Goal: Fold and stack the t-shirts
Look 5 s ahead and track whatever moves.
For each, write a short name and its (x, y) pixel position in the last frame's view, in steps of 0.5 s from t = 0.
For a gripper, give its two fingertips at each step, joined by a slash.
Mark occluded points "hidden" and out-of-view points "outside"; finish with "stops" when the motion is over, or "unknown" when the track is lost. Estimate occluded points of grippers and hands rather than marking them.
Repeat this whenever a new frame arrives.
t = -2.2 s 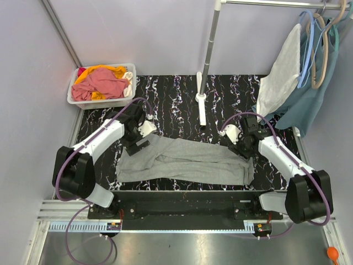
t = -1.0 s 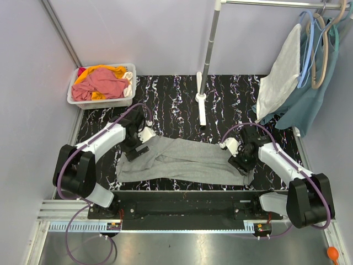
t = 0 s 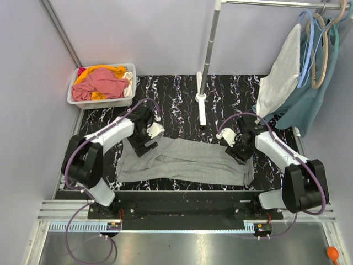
grey t-shirt: (182, 161) (182, 161) (180, 157) (182, 148) (184, 139) (180, 134) (176, 131) (176, 130) (176, 130) (175, 128) (176, 127)
robot's left gripper: (131, 141)/(140, 156) (132, 144)/(140, 158) (132, 136)/(139, 151) (141, 114)/(147, 129) (148, 97)/(153, 113) (151, 86)/(155, 101) (154, 83)/(156, 98) (153, 83)/(154, 98) (154, 82)/(155, 97) (160, 79)/(161, 94) (169, 76)/(169, 91)
robot's right gripper: (239, 163)/(243, 155) (235, 167)/(239, 159) (232, 169)/(234, 161) (230, 170)/(233, 162) (221, 170)/(223, 161) (207, 171)/(209, 162) (199, 174)/(200, 165) (201, 166)/(202, 156) (196, 165)/(197, 156) (186, 172)/(186, 162) (179, 172)/(179, 162)

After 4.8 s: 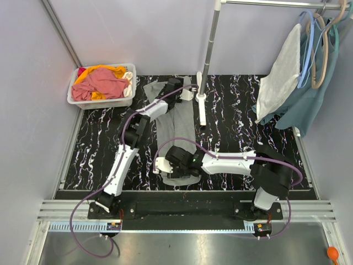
grey t-shirt: (175, 127) (176, 126) (176, 126) (176, 126) (176, 126) (176, 126) (174, 127) (172, 140) (172, 136) (172, 127) (172, 125)
robot's left gripper: (167, 77)/(168, 92) (168, 75)/(170, 89) (158, 72)/(163, 88) (144, 97)/(152, 114) (135, 115)/(143, 132) (125, 118)/(134, 133) (120, 122)/(129, 137) (119, 122)/(129, 137) (115, 116)/(126, 130) stops
robot's right gripper: (181, 173)/(181, 163) (180, 169)/(179, 158) (182, 159)/(184, 142) (192, 170)/(195, 151) (185, 179)/(187, 160) (182, 182)/(183, 164) (178, 174)/(178, 171) (173, 191)/(173, 191) (166, 167)/(166, 167) (176, 137)/(176, 137) (178, 133)/(178, 133)

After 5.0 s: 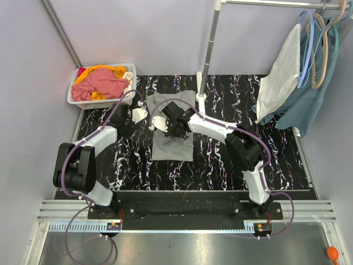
grey t-shirt: (172, 126) (172, 121) (172, 121) (172, 121) (172, 121) (172, 121) (172, 121) (172, 121) (172, 121) (172, 128) (168, 144)
robot's left gripper: (115, 116)/(126, 130) (116, 117)/(127, 131) (116, 117)/(127, 131) (120, 120)/(132, 133) (142, 129)/(152, 142) (151, 143)/(158, 155) (153, 145)/(157, 151) (155, 146)/(157, 150) (156, 146)/(157, 148) (154, 155)/(154, 155) (144, 173)/(144, 173)
robot's right gripper: (178, 134)/(178, 134) (174, 126)/(174, 126) (176, 124)/(178, 113) (182, 130)/(188, 113) (195, 147)/(201, 131) (197, 151)/(203, 135) (195, 152)/(201, 137) (190, 159)/(194, 144) (188, 153)/(190, 147) (184, 161)/(184, 161) (177, 176)/(177, 176)

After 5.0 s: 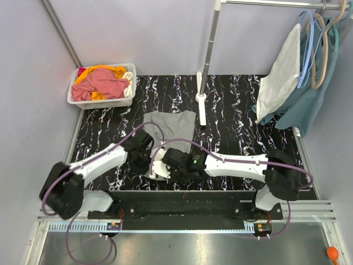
grey t-shirt: (168, 145) (169, 138) (169, 130) (169, 128) stops
robot's left gripper: (144, 173)/(144, 173) (146, 154)/(146, 154) (148, 125)/(148, 125) (155, 116)/(155, 116) (152, 108)/(156, 115) (142, 98)/(153, 111) (137, 89)/(150, 101) (145, 103)/(157, 115) (146, 105)/(157, 116) (141, 103)/(154, 115) (141, 116)/(153, 126)
robot's right gripper: (177, 177)/(177, 177) (176, 159)/(176, 159) (185, 128)/(185, 128) (188, 119)/(188, 119) (188, 118)/(189, 113) (189, 114)/(193, 103) (191, 112)/(197, 101) (190, 117)/(197, 105) (191, 123)/(197, 111) (193, 120)/(201, 109) (198, 124)/(206, 112)

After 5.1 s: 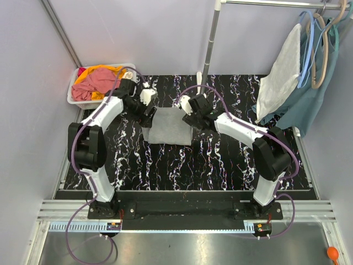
grey t-shirt: (168, 126) (168, 126) (168, 126) (168, 126) (173, 127) (181, 128) (186, 130) (181, 132) (147, 142) (102, 149) (88, 152)
robot's left gripper: (139, 118)/(151, 126) (142, 128)/(152, 131) (141, 130)/(151, 132) (145, 128)/(155, 130) (154, 128)/(163, 131) (163, 131)/(171, 133) (173, 134)/(176, 135) (170, 136)/(170, 136) (129, 149)/(129, 149) (85, 157)/(86, 157) (70, 160)/(71, 160)
robot's right gripper: (198, 124)/(206, 112) (199, 127)/(207, 115) (198, 128)/(207, 116) (198, 128)/(207, 116) (199, 129)/(207, 118) (199, 129)/(207, 118) (199, 130)/(207, 118) (201, 131)/(209, 120) (204, 131)/(212, 119) stops

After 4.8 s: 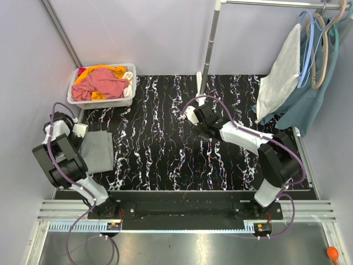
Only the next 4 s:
grey t-shirt: (90, 152) (85, 151) (81, 151) stops
robot's left gripper: (74, 161)/(74, 161) (65, 155)/(65, 155) (54, 152)/(68, 156) (57, 139)/(77, 145) (103, 118)/(122, 123) (117, 102)/(136, 106) (120, 98)/(139, 103) stops
robot's right gripper: (206, 133)/(214, 121) (206, 134)/(213, 122) (206, 134)/(213, 122) (206, 133)/(214, 121) (217, 115)/(233, 105) (220, 106)/(239, 99) (221, 108)/(241, 102) (222, 105)/(242, 100) (222, 104)/(242, 99)

